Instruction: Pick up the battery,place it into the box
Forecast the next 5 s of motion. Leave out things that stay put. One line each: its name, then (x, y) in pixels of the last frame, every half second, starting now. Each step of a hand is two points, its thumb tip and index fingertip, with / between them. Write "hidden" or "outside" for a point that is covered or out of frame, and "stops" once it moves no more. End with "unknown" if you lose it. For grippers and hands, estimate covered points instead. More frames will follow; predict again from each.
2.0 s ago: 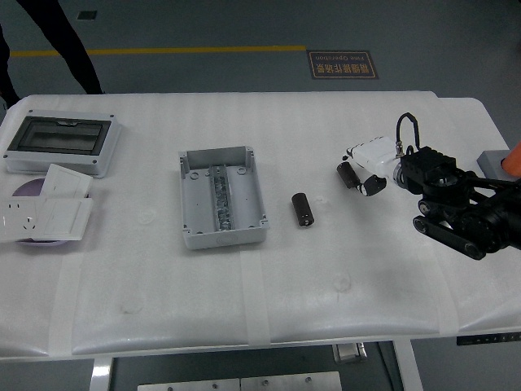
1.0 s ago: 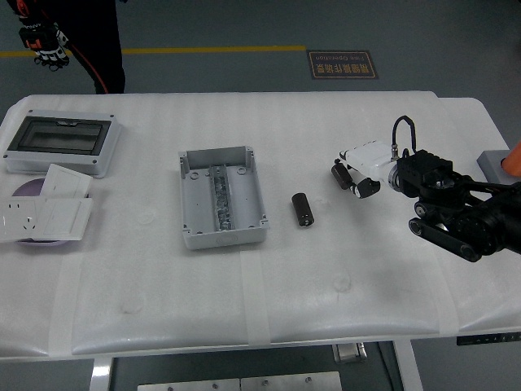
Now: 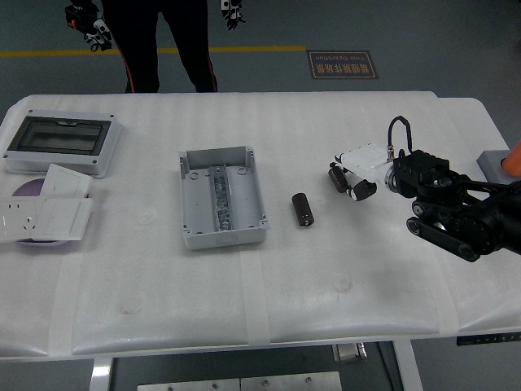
black cylindrical battery: (339, 179) (332, 179) (323, 181) (323, 181) (323, 181) (323, 181) (322, 176) (321, 175) (323, 179) stops
white and black robot hand: (348, 189)/(332, 165) (339, 180)/(328, 159) (339, 168)/(330, 156) (333, 187)/(322, 153) (327, 205)/(317, 154) (318, 198)/(309, 147) (328, 185)/(316, 163) (328, 182)/(316, 163) (331, 182)/(317, 163) (331, 198)/(315, 156) (329, 198)/(314, 152)

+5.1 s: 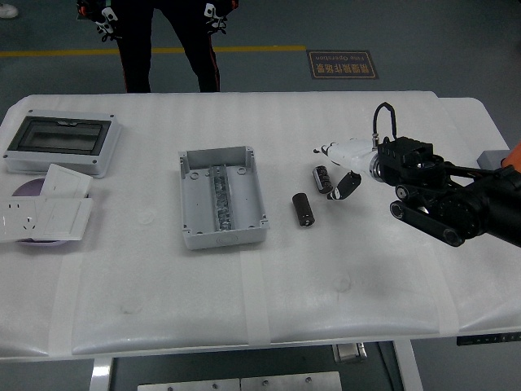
black cylindrical battery: (322, 179) (322, 179) (322, 181) (319, 178) (274, 156) (238, 171) (224, 215) stops
black cylindrical battery: (303, 209) (303, 209) (303, 209) (303, 209) (303, 209) (303, 209) (303, 209) (303, 209) (301, 235) (304, 235) (306, 235)
white and black robot hand: (328, 197)/(314, 151) (324, 201)/(312, 156) (327, 194)/(314, 166) (324, 192)/(311, 165) (279, 174)/(265, 140) (245, 183)/(233, 139) (233, 216)/(225, 159) (304, 217)/(292, 165) (309, 233)/(300, 183) (316, 219)/(309, 169) (315, 225)/(308, 173)

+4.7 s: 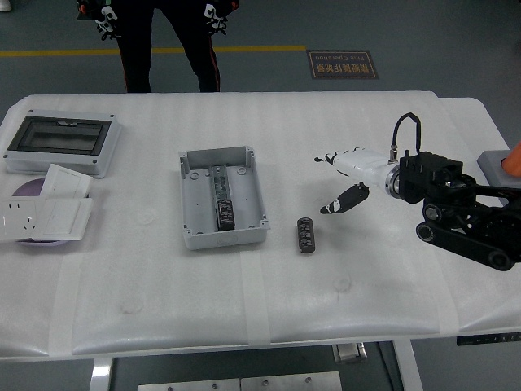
black cylindrical battery: (306, 235) (306, 235) (306, 235) (306, 235) (309, 235) (311, 224) (249, 157) (218, 201) (205, 218) stops
white and black robot hand: (322, 211)/(316, 159) (310, 234)/(302, 183) (300, 254)/(294, 204) (303, 253)/(296, 204) (307, 253)/(298, 219) (310, 242)/(299, 209) (249, 179)/(236, 138) (217, 205)/(206, 155) (220, 186)/(217, 128) (275, 113)/(293, 56) (365, 31)/(390, 9)

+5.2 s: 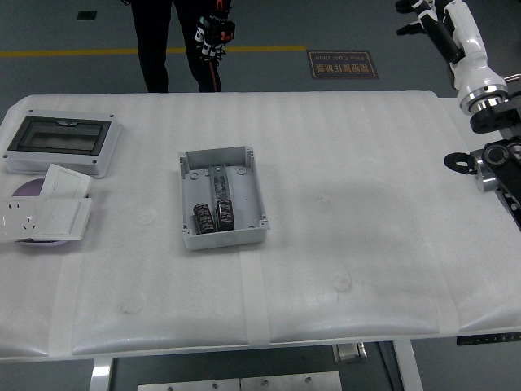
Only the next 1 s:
white and black robot hand: (405, 0)/(427, 0) (482, 0)/(464, 15) (475, 10)/(455, 32)

